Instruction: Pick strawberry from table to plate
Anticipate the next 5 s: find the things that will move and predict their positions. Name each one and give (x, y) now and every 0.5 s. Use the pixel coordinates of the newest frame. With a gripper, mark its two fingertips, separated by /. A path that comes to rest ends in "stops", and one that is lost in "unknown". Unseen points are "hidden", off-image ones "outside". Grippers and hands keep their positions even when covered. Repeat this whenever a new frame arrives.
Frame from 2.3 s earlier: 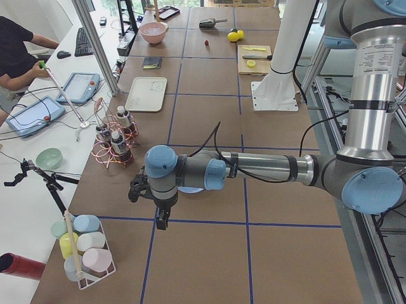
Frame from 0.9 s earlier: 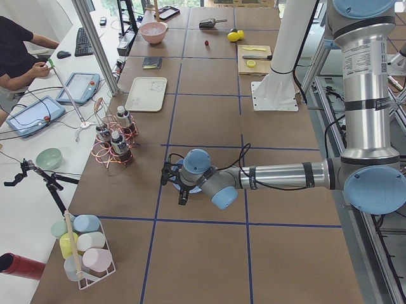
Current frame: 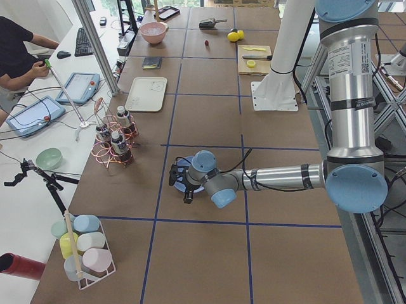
blue plate: (192, 175) (192, 175) (192, 175) (190, 169) (180, 142) (169, 105) (199, 90) (204, 89) (207, 90) stops
robot's left gripper: (185, 200)/(188, 183) (187, 199)/(189, 186) (188, 196)/(190, 189) (190, 187)/(190, 186) (171, 157)/(171, 156) (174, 120)/(174, 119) (206, 102)/(205, 101) (216, 101)/(216, 100) (216, 101)/(216, 101) (213, 101)/(212, 100) (205, 105)/(201, 93)
robot's right gripper: outside outside outside outside outside outside (193, 0)/outside (193, 7)/(194, 3) (194, 15)/(196, 11) (195, 18)/(197, 14) (198, 25)/(200, 20)

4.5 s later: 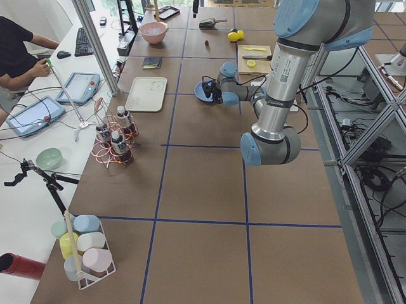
red strawberry: (207, 43) (207, 43) (207, 43) (207, 43) (207, 43) (207, 43) (207, 43) (206, 42) (204, 46) (202, 56) (200, 65)
robot's left gripper: (213, 101)/(212, 100) (205, 105)/(201, 93) (198, 104)/(195, 91) (194, 105)/(191, 92) (194, 106)/(192, 92) (194, 106)/(192, 92) (194, 106)/(192, 92) (194, 106)/(192, 92) (191, 107)/(190, 94) (181, 118)/(182, 105) (173, 136)/(177, 123)
robot's right gripper: (195, 18)/(197, 14) (198, 25)/(200, 20) (204, 32)/(205, 27) (206, 40)/(206, 34) (205, 44)/(205, 38) (206, 45)/(206, 40) (206, 45)/(206, 41) (206, 44)/(206, 42) (202, 41)/(201, 39) (192, 46)/(193, 45) (200, 71)/(200, 69)

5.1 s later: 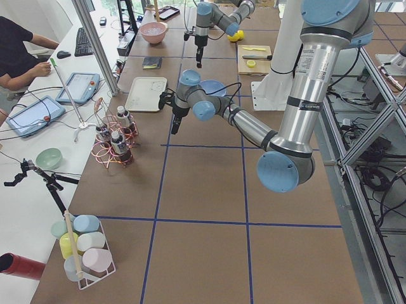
red strawberry: (199, 67) (202, 75) (205, 84) (208, 91) stops
robot's left gripper: (173, 140)/(177, 126) (168, 155)/(175, 142) (167, 157)/(175, 143) (167, 158)/(174, 144) (162, 166)/(170, 151) (164, 195)/(173, 177) (172, 211)/(180, 190) (179, 218)/(185, 197) (180, 221)/(187, 199) stops
robot's right gripper: (201, 75)/(202, 73) (205, 91)/(206, 88) (207, 93)/(207, 90) (207, 93)/(208, 86) (198, 71)/(200, 62) (188, 36)/(188, 28) (195, 15)/(193, 9) (201, 4)/outside stops

